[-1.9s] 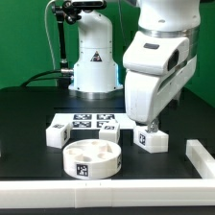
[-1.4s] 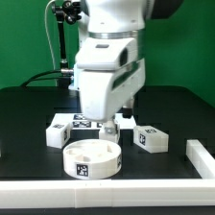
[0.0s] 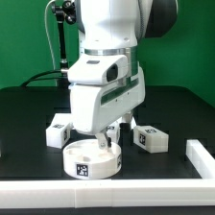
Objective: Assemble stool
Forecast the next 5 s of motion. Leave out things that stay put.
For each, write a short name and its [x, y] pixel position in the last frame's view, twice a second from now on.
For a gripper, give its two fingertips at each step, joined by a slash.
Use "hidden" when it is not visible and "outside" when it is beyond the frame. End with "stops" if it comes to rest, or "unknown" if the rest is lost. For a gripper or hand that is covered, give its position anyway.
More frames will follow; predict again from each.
round white stool seat: [92, 159] [92, 159] [92, 159] [96, 158] [103, 159] [121, 164] [146, 169] [165, 171] [172, 171] [171, 170] [171, 170]
gripper: [106, 147]/[123, 133] [108, 152]/[124, 138] [108, 157]/[124, 142] [115, 150]/[117, 149] [115, 150]/[117, 149] [132, 154]/[133, 152] [159, 160]/[160, 158] [178, 163]/[179, 162] [184, 163]/[185, 162] [173, 165]/[185, 150] [169, 135]/[186, 124]

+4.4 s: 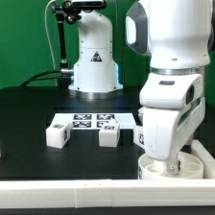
gripper: [175, 169]/[184, 156] [171, 141]/[186, 128] [158, 135]/[178, 125] [145, 130]/[177, 122] [144, 130]/[179, 125] [150, 129]/[182, 125] [147, 127]/[178, 122] [139, 129]/[170, 126] [139, 136]/[170, 132] [140, 145]/[171, 140] [146, 144]/[165, 141]

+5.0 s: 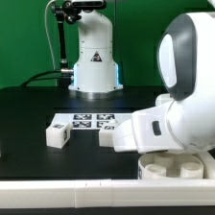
white tagged stool leg: hidden hidden [157, 103] [159, 106] [164, 108] [169, 107] [174, 107] [182, 114] [195, 121] [197, 125] [197, 129]
gripper: [146, 144]/[165, 141] [149, 143]/[164, 141] [149, 107]/[165, 103] [152, 109]/[168, 105] [157, 96]/[175, 92] [158, 100]/[177, 97] [164, 99]/[185, 96] [175, 98]/[196, 97] [186, 105]/[205, 104] [190, 106]/[208, 105] [196, 112]/[212, 112]

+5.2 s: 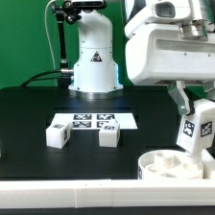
white tagged stool leg: [197, 130] [194, 138] [194, 143] [195, 145] [196, 145] stops
gripper: [191, 113]/[208, 112] [188, 120]/[205, 119] [188, 127]/[204, 125] [190, 128]/[206, 126] [185, 128]/[211, 126] [186, 121]/outside [189, 104]/outside [190, 110]/outside [192, 111]/outside [201, 117]/[213, 106] [206, 119]/[203, 107]

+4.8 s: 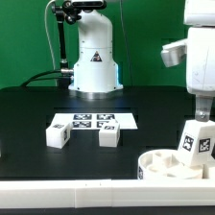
gripper: [204, 118]/[207, 106] [213, 122]/[198, 109] [213, 128]/[188, 113] [210, 133]/[180, 118] [198, 127]/[187, 122] [191, 125]/[191, 125] [197, 117]/[183, 107] [199, 121]/[180, 107] [197, 131]/[183, 115] [198, 136]/[185, 119] [196, 134]/[186, 122]

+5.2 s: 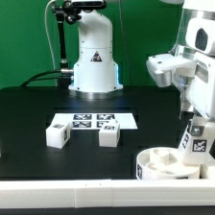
round white stool seat: [168, 167] [167, 167] [165, 167] [168, 168] [172, 169] [173, 169] [173, 169] [172, 168] [170, 168] stops
white tagged stool leg: [197, 145] [194, 146] [192, 147] [194, 148] [197, 148] [194, 148] [192, 148] [190, 148] [186, 147] stops
gripper: [194, 132]/[187, 124] [192, 132]/[188, 124] [182, 132]/[190, 126] [182, 131]/[199, 127] [185, 130]/[206, 129] [187, 129]/[210, 131] [192, 128]/[210, 133] [199, 127]/[210, 134] [201, 125]/[213, 135] [201, 108]/outside [192, 114]/outside

